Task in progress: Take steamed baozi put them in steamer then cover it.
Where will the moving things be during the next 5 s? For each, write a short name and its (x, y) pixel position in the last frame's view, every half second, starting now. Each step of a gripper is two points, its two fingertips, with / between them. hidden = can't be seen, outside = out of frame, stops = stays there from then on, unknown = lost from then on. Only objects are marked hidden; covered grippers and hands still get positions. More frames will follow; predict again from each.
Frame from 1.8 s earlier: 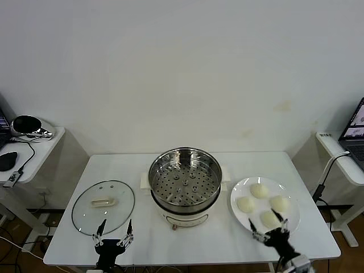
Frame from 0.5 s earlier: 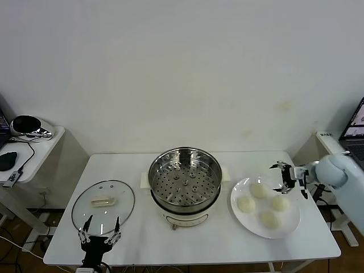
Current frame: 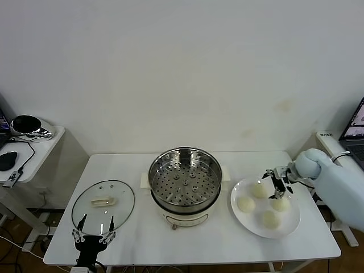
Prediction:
white baozi: (259, 191) (259, 191) (258, 191) (259, 187) (245, 162) (220, 147) (188, 156) (184, 165) stops
robot's left gripper: (85, 213)/(112, 215) (82, 213)/(109, 215) (80, 213)/(108, 214) (81, 212)/(109, 213) (87, 209)/(114, 210) (83, 210)/(109, 211) (78, 210)/(105, 210) (76, 211)/(103, 210) (75, 210)/(103, 209) (74, 206)/(102, 207) (73, 203)/(101, 203)
robot's right gripper: (261, 180)/(267, 199) (258, 183)/(263, 200) (258, 186)/(263, 199) (259, 179)/(263, 191) (245, 146)/(249, 159) (200, 137)/(208, 150) (180, 158)/(193, 166) (176, 163)/(191, 168) (177, 154)/(196, 162) (220, 145)/(233, 163) (256, 175)/(265, 196)

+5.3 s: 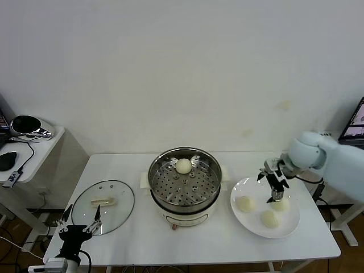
white baozi: (246, 204) (246, 204) (245, 204) (245, 204) (228, 187) (212, 171) (196, 154) (185, 163) (175, 171) (167, 178) (167, 178)
robot's left gripper: (70, 204)/(98, 204) (66, 205)/(94, 206) (64, 205)/(93, 205) (65, 205)/(93, 206) (65, 204)/(94, 205) (68, 201)/(97, 202) (63, 199)/(92, 200) (63, 199)/(92, 199) (63, 199)/(92, 199) (63, 198)/(92, 198) (69, 198)/(97, 199)
robot's right gripper: (260, 187)/(268, 207) (251, 193)/(258, 212) (242, 195)/(248, 214) (244, 199)/(249, 213) (253, 185)/(257, 197) (235, 151)/(238, 165) (189, 153)/(191, 167) (170, 168)/(171, 181) (166, 171)/(167, 186) (184, 155)/(187, 176) (246, 162)/(254, 184)

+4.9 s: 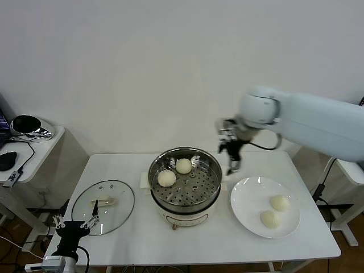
white baozi: (270, 219) (270, 219) (270, 219) (270, 213) (268, 199) (267, 185) (242, 160) (199, 160) (181, 182) (183, 192) (183, 193)
robot's left gripper: (68, 198)/(97, 199) (71, 199)/(99, 200) (66, 202)/(96, 203) (64, 203)/(93, 203) (63, 202)/(93, 203) (65, 201)/(94, 202) (63, 201)/(93, 201) (59, 200)/(90, 199) (57, 202)/(88, 201) (58, 203)/(88, 202) (58, 200)/(88, 200)
robot's right gripper: (235, 158)/(241, 179) (272, 189)/(281, 212) (276, 207)/(284, 228) (268, 210)/(275, 231) (268, 212)/(273, 227) (268, 186)/(273, 201) (234, 145)/(240, 160) (186, 158)/(198, 171) (173, 183)/(189, 190) (174, 192)/(194, 197) (179, 172)/(200, 183)

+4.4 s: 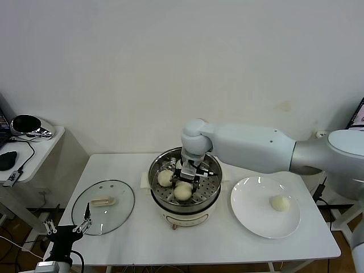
white baozi: (280, 203) (280, 203) (280, 203) (280, 203) (280, 203) (280, 203) (280, 202) (281, 197) (268, 165) (218, 152) (198, 167)
robot's left gripper: (58, 203)/(88, 202) (58, 201)/(88, 200) (62, 197)/(91, 198) (65, 198)/(94, 199) (63, 200)/(93, 201) stops
robot's right gripper: (175, 192)/(193, 197) (175, 179)/(197, 187) (214, 154)/(228, 173) (263, 166)/(271, 187) (284, 185)/(289, 205) (281, 192)/(286, 212) (279, 197)/(282, 213) (281, 191)/(284, 205) (263, 157)/(265, 171) (215, 147)/(217, 162) (200, 163)/(201, 177)

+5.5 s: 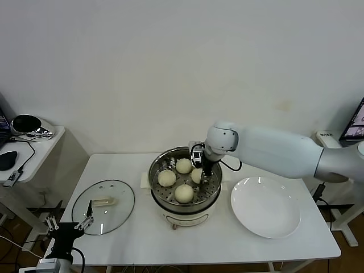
glass lid with cream handle: (103, 208) (103, 208) (103, 208) (103, 208) (103, 208) (103, 208) (103, 208) (103, 207) (104, 207) (101, 205) (93, 201)
robot's left gripper: (60, 200)/(90, 200) (59, 199)/(89, 199) (61, 199)/(91, 199) (63, 202)/(93, 201) (61, 199)/(90, 202) (86, 196)/(100, 208) (96, 188)/(101, 202) (96, 182)/(99, 196) (98, 180)/(101, 192) (101, 185)/(102, 189) (94, 183)/(95, 184)
robot's right gripper: (201, 170)/(202, 184) (203, 167)/(204, 186) (204, 161)/(201, 182) (212, 147)/(199, 166) (257, 163)/(235, 173) (300, 192)/(274, 193) (323, 205)/(294, 203) (331, 212)/(301, 209) (329, 214)/(300, 211) (328, 215)/(298, 212) (323, 214)/(294, 212)

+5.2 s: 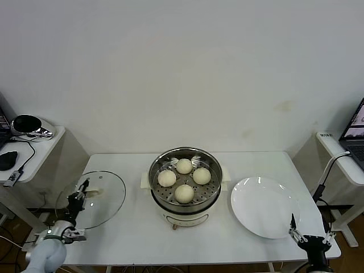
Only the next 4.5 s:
glass lid with cream handle: (90, 200) (94, 180) (139, 173) (166, 169) (177, 171) (183, 174) (185, 176) stops
robot's left gripper: (88, 178)/(88, 180) (87, 156)/(88, 158) (135, 147)/(136, 149) (165, 143)/(165, 145) (178, 145)/(178, 147) (182, 148)/(182, 150) (184, 151)/(184, 152) (185, 151)/(185, 155) (180, 148)/(183, 161) (169, 155)/(180, 173)
robot's right gripper: (320, 213)/(291, 211) (312, 213)/(284, 211) (304, 212)/(277, 212) (298, 213)/(272, 213) (297, 214)/(271, 214) (296, 214)/(270, 214) (295, 215)/(269, 215) (295, 215)/(268, 215) (293, 215)/(267, 215) (290, 216)/(264, 216)

